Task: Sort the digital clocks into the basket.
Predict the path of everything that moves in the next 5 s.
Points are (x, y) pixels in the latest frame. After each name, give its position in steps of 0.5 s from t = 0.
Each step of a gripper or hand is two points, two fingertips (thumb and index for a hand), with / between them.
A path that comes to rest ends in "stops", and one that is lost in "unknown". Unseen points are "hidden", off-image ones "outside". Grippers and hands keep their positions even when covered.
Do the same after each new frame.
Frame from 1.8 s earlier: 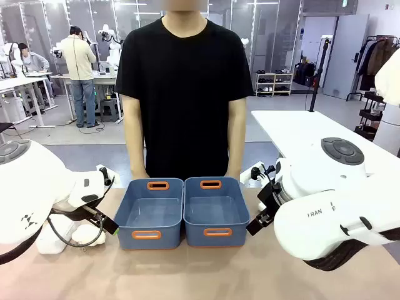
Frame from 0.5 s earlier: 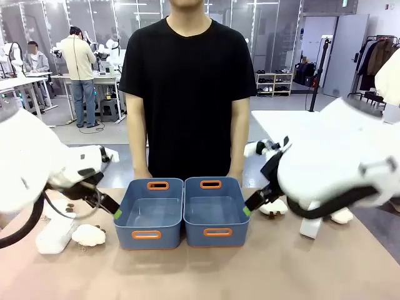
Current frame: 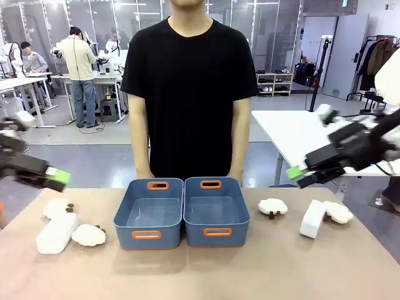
white plush sheep: (273, 207) (273, 207) (273, 207) (270, 208) (263, 187) (198, 181) (158, 199) (158, 209) stops
hand on the left: (153, 186)/(148, 194) (157, 186)/(152, 194) (161, 184)/(156, 192) (165, 184)/(160, 192) (163, 183)/(158, 191) (154, 181)/(149, 188) (148, 177)/(144, 185) (156, 179)/(152, 187) (164, 184)/(160, 192) (154, 188)/(149, 196) (162, 186)/(158, 194)
hand on the right: (228, 185)/(233, 193) (229, 182)/(234, 189) (242, 175)/(241, 182) (256, 198)/(265, 210) (251, 183)/(265, 198) (189, 174)/(194, 189) (148, 186)/(144, 202) (167, 164)/(161, 175) (230, 171)/(229, 178) (239, 175)/(239, 181) (244, 178)/(245, 184)
robot's left gripper: (67, 181)/(65, 189) outside outside outside outside outside outside outside (41, 224)/(19, 216) (52, 227)/(26, 221) (59, 235)/(32, 231)
robot's right gripper: (299, 186)/(290, 175) (377, 207)/(376, 182) (388, 206)/(386, 181) (398, 207)/(397, 182) (395, 208)/(394, 183) stops

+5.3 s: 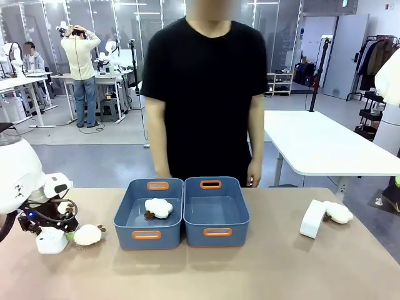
white plush sheep: (88, 234) (89, 236) (89, 237) (89, 238) (100, 223) (119, 199) (137, 174) (163, 213) (163, 217) stops
white digital clock: (55, 233) (51, 223) (46, 212) (27, 201) hidden hidden hidden (72, 174) (93, 178) (129, 184) (143, 179)
hand on the left: (171, 184)/(166, 193) (164, 181)/(159, 189) (156, 178)/(151, 186) (129, 186)/(117, 198) (121, 187)/(106, 203) (133, 178)/(122, 196) (146, 168)/(138, 189) (173, 204)/(153, 219) (170, 194)/(154, 204) (162, 177)/(156, 183) (167, 182)/(160, 189)
hand on the right: (249, 182)/(252, 188) (244, 183)/(247, 190) (238, 184)/(243, 191) (225, 183)/(229, 190) (222, 181)/(226, 188) (229, 180)/(233, 188) (236, 179)/(239, 187) (252, 182)/(253, 188) (252, 183)/(254, 188) (242, 184)/(244, 190) (235, 179)/(239, 187)
robot's left gripper: (70, 239)/(43, 237) (61, 242)/(58, 241) (70, 235)/(49, 235) (39, 202)/(17, 206) outside outside outside (37, 189)/(30, 197) (116, 182)/(102, 185) (145, 190)/(127, 193) (148, 185)/(130, 189)

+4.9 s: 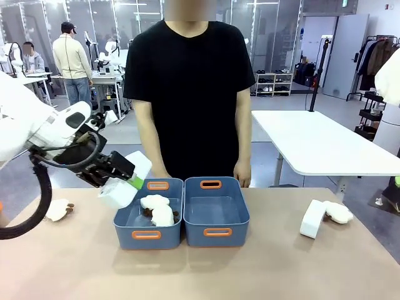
white plush sheep: (337, 212) (337, 212) (337, 212) (337, 212) (337, 212) (337, 212) (329, 207) (290, 185) (223, 151) (164, 196) (170, 201)
white digital clock: (126, 180) (197, 179) (217, 196) (229, 202) (229, 208) (230, 213) (230, 217) stops
hand on the left: (170, 182)/(164, 189) (156, 181)/(151, 189) (158, 181)/(153, 189) (164, 181)/(159, 189) (172, 180)/(166, 187) (180, 178)/(174, 185) (185, 176)/(179, 183) (183, 174)/(177, 181) (173, 174)/(168, 182) (156, 175)/(152, 182) (154, 178)/(149, 186)
hand on the right: (235, 179)/(239, 187) (237, 179)/(239, 186) (240, 181)/(242, 187) (247, 183)/(251, 190) (275, 190)/(287, 197) (302, 196)/(323, 205) (314, 201)/(337, 207) (280, 184)/(294, 190) (214, 140)/(214, 157) (157, 184)/(151, 197) (188, 155)/(182, 163)
robot's left gripper: (140, 185)/(123, 190) (219, 183)/(197, 188) (233, 195)/(211, 197) (243, 202)/(217, 204) (243, 200)/(216, 202) (243, 201)/(216, 202) (244, 196)/(217, 199) (222, 169)/(197, 182) (222, 169)/(197, 182) (215, 165)/(191, 181) (219, 168)/(194, 181)

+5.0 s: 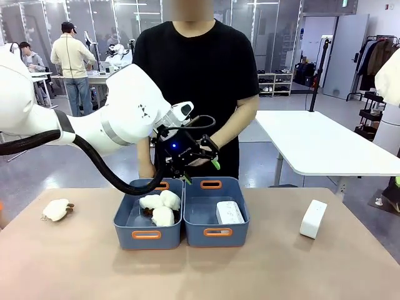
white plush sheep: (57, 209) (57, 209) (57, 209) (57, 209) (57, 209) (57, 209) (57, 209) (64, 207) (82, 203) (101, 191) (132, 173)
hand on the left: (154, 178)/(149, 186) (157, 184)/(152, 192) (154, 187)/(149, 194) (154, 187)/(149, 194) (159, 182)/(154, 189) (146, 176)/(140, 182) (102, 181)/(85, 185) (78, 193)/(52, 199) (90, 196)/(74, 206) (106, 188)/(97, 201) (134, 167)/(132, 185)
hand on the right: (188, 155)/(182, 163) (230, 162)/(229, 167) (234, 166)/(235, 172) (238, 169)/(239, 175) (240, 178)/(241, 184) (240, 184)/(244, 191) (235, 183)/(240, 190) (223, 180)/(227, 188) (213, 180)/(217, 189) (214, 180)/(218, 188) (224, 179)/(227, 187)
robot's left gripper: (219, 168)/(194, 181) (216, 162)/(191, 176) (161, 121)/(150, 146) (17, 154)/(25, 183) outside outside stops
robot's right gripper: (396, 207)/(394, 182) (396, 207)/(394, 182) (396, 207)/(394, 182) (396, 207)/(394, 182) (396, 207)/(394, 182) (399, 203)/(381, 183) (392, 211)/(361, 193) (345, 197)/(316, 183) (345, 196)/(316, 182) (334, 219)/(304, 208) (328, 226)/(304, 218)

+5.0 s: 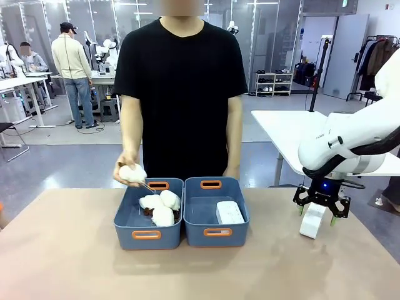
white plush sheep: (132, 173) (144, 220) (140, 228) stops
white digital clock: (313, 219) (316, 218) (318, 206) (299, 176) (229, 175) (213, 189) (210, 199) (210, 204) (209, 209) stops
hand on the left: (134, 167)/(132, 185) (142, 170)/(140, 194) (148, 162)/(153, 168) (159, 177)/(155, 185) (156, 187)/(151, 194) (148, 189)/(143, 196) (152, 188)/(147, 195) (159, 186)/(153, 194) (165, 184)/(160, 192) (172, 183)/(166, 191) (171, 183)/(166, 191)
hand on the right: (224, 179)/(227, 187) (234, 180)/(238, 188) (247, 184)/(250, 189) (242, 182)/(245, 188) (230, 171)/(231, 179) (226, 170)/(227, 177) (228, 173)/(230, 180) (234, 178)/(236, 185) (240, 183)/(243, 190) (245, 187)/(249, 194) (248, 186)/(251, 193)
robot's right gripper: (328, 226)/(304, 218) (324, 229)/(310, 224) (325, 218)/(310, 212) (304, 183)/(293, 175) (236, 184)/(225, 177) (217, 198)/(205, 192) (217, 207)/(202, 201) (223, 202)/(200, 193) (225, 201)/(201, 191) stops

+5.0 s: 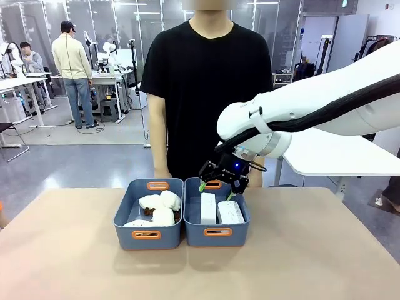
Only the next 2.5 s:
hand on the left: (171, 183)/(166, 191) (157, 184)/(152, 192) (153, 185)/(148, 192) stops
hand on the right: (248, 186)/(251, 193) (229, 185)/(234, 193) stops
robot's right gripper: (226, 200)/(202, 189) (258, 189)/(235, 171) (326, 184)/(319, 154) (368, 199)/(376, 167) stops

